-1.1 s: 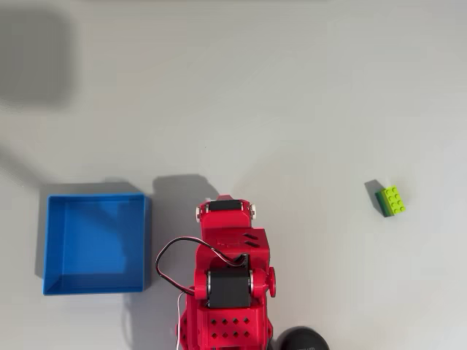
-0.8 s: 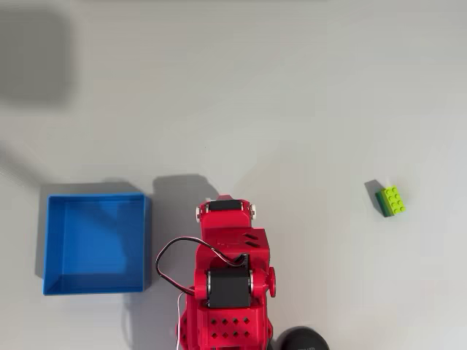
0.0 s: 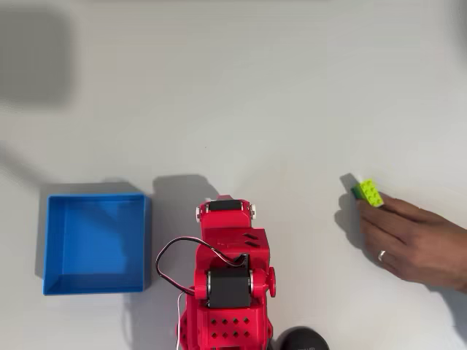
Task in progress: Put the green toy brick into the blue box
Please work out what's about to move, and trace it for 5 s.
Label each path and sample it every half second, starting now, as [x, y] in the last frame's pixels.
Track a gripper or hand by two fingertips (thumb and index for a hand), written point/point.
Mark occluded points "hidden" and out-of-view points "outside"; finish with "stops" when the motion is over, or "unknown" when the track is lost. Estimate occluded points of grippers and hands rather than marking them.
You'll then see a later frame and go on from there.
red robot gripper: [225, 195]/[225, 201] [225, 195]/[225, 201] [225, 195]/[225, 201] [223, 193]/[223, 199] [235, 171]/[235, 179] [315, 165]/[305, 188] [352, 181]/[330, 213] [374, 191]/[347, 220] [377, 187]/[352, 211] [374, 192]/[353, 211] [372, 190]/[359, 203]
human hand: [378, 192]/[359, 202] [464, 246]/[447, 252] outside outside outside outside outside outside outside outside outside

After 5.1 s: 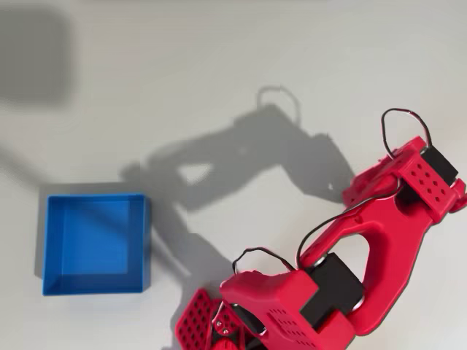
green toy brick: hidden hidden hidden hidden [90, 215] [95, 220] hidden hidden [128, 261] stops
red robot gripper: [372, 190]/[360, 202] [318, 151]/[311, 166] [243, 163]/[243, 177] [162, 187]/[170, 199] [82, 212]/[97, 222] [87, 217]/[102, 228] [88, 219]/[113, 239] [113, 182]/[130, 205] [177, 142]/[183, 160] [202, 154]/[204, 166] [215, 177]/[216, 186]

